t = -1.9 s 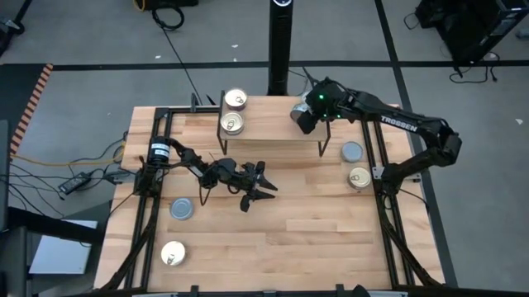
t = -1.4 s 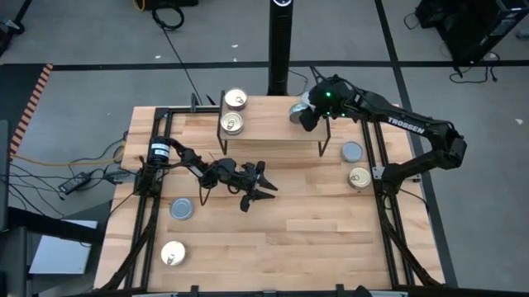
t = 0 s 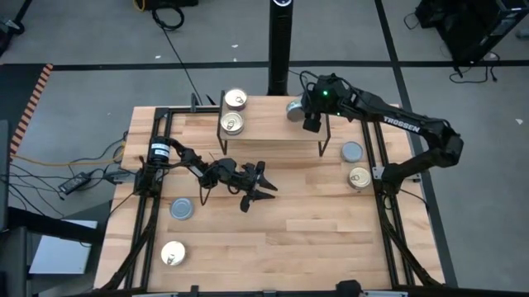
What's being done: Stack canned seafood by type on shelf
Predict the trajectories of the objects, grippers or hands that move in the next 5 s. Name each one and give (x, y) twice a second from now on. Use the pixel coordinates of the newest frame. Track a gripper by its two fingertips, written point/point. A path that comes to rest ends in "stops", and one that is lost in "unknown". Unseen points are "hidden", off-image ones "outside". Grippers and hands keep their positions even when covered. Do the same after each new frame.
blue-lidded can: (296, 111) (292, 109) (289, 108) (288, 107) (288, 108) (288, 109) (289, 110) (295, 116) (304, 121) (312, 120) (314, 120)
robot's left gripper: (277, 190)/(275, 197) (277, 191)/(274, 198) (277, 191)/(274, 198) (277, 192)/(274, 199) (277, 192)/(274, 199) (277, 192)/(274, 199) (277, 192)/(274, 199) (277, 190)/(277, 191) (278, 180)/(278, 181) (275, 176)/(275, 176) (273, 171)/(273, 171)
robot's right gripper: (300, 110)/(303, 98) (300, 102)/(302, 99) (297, 103)/(298, 102) (283, 108)/(284, 107) (285, 110)/(285, 110) (288, 111)/(288, 111) (289, 113)/(289, 113) (296, 120)/(296, 120) (309, 127)/(309, 127) (316, 125)/(316, 125) (318, 122)/(318, 121)

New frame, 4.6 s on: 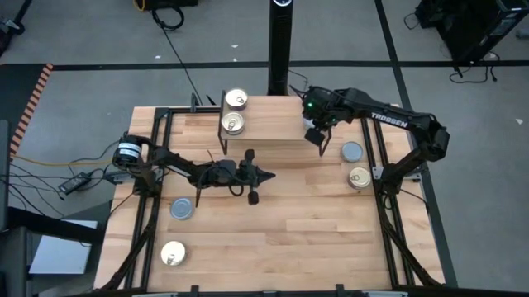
robot's right gripper: (317, 124)/(317, 124) (318, 121)/(318, 121) (320, 118)/(320, 118) (330, 162)/(330, 162) (347, 189)/(349, 187) (352, 185)/(355, 182) (349, 183)/(352, 180) (349, 182)/(352, 180) (348, 182)/(351, 180) (332, 185)/(335, 182) (342, 189)/(345, 185)

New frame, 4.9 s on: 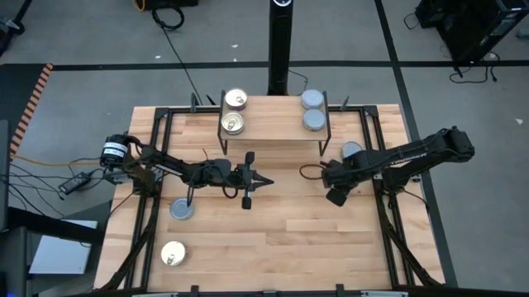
silver pull-tab can: hidden hidden hidden (308, 195) (304, 196) (303, 198) (303, 197) (303, 197) (303, 198) (300, 199) (295, 197)
robot's left gripper: (273, 183)/(273, 183) (273, 182)/(273, 183) (273, 183)/(273, 183) (271, 185)/(271, 186) (270, 189)/(269, 193) stops
robot's right gripper: (339, 188)/(342, 184) (344, 192)/(346, 188) (342, 189)/(342, 189) (321, 196)/(321, 196) (308, 195)/(308, 195) (308, 197)/(309, 194) (311, 188)/(313, 184) (310, 189)/(313, 185) (308, 192)/(312, 187) (305, 190)/(305, 190) (301, 187)/(301, 187)

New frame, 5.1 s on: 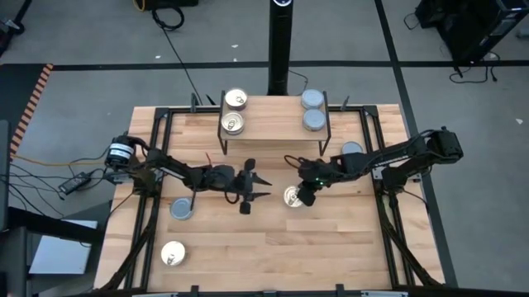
silver pull-tab can: (293, 196) (286, 185) (286, 180) (286, 180) (286, 180) (284, 179) (285, 179) (285, 179) (285, 179) (283, 178) (281, 177)
robot's left gripper: (272, 185)/(271, 193) (251, 174)/(251, 183) (252, 179)/(252, 188) (260, 186)/(260, 195) (261, 187)/(260, 196) (261, 188)/(260, 196) (260, 183)/(260, 190) (271, 188)/(270, 191) (281, 186)/(277, 194) (279, 183)/(277, 188) (277, 184)/(277, 185)
robot's right gripper: (299, 187)/(299, 187) (284, 172)/(284, 172) (289, 189)/(290, 180) (283, 189)/(289, 172) (282, 185)/(289, 168) (281, 187)/(287, 169) (290, 184)/(294, 171) (299, 181)/(300, 180) (310, 180)/(310, 179) (306, 180)/(306, 180) (305, 180)/(305, 180)

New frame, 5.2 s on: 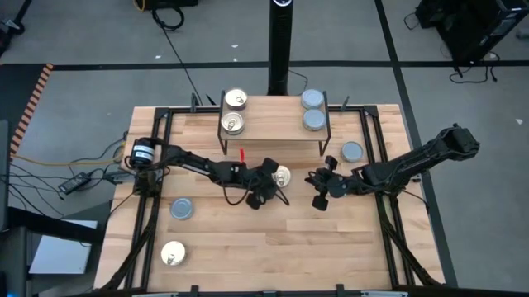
silver pull-tab can: (280, 177) (276, 177) (273, 175) (273, 174) (275, 173) (276, 174) (276, 175) (276, 176) (271, 145) (268, 126) (268, 121)
robot's left gripper: (276, 185)/(276, 185) (274, 180)/(274, 180) (273, 167)/(273, 167) (268, 175)/(267, 180) (273, 166)/(272, 180) (274, 162)/(274, 176) (276, 163)/(274, 177) (274, 167)/(272, 177) (271, 142)/(271, 152) (257, 113)/(259, 122) (263, 114)/(264, 128)

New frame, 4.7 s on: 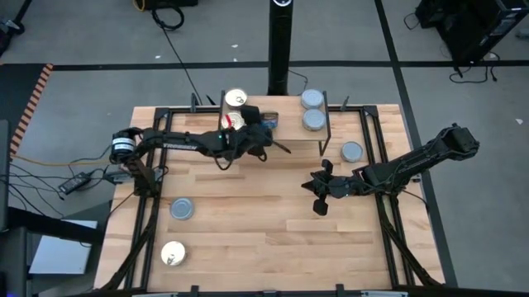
silver pull-tab can: (268, 120) (268, 122) (268, 123) (268, 123) (268, 123) (267, 123) (265, 120) (262, 114) stops
robot's left gripper: (262, 114)/(264, 124) (261, 116)/(263, 130) (260, 116)/(261, 130) (256, 125)/(258, 139) (258, 149)/(260, 157) (251, 175)/(250, 183) stops
robot's right gripper: (302, 187)/(302, 186) (302, 187)/(302, 187) (302, 187)/(302, 187) (301, 187)/(302, 186) (290, 172)/(290, 171) (275, 141)/(275, 140) (273, 131)/(273, 131) (271, 123)/(271, 122) (266, 126)/(266, 126) (257, 122)/(257, 122) (257, 127)/(257, 126)

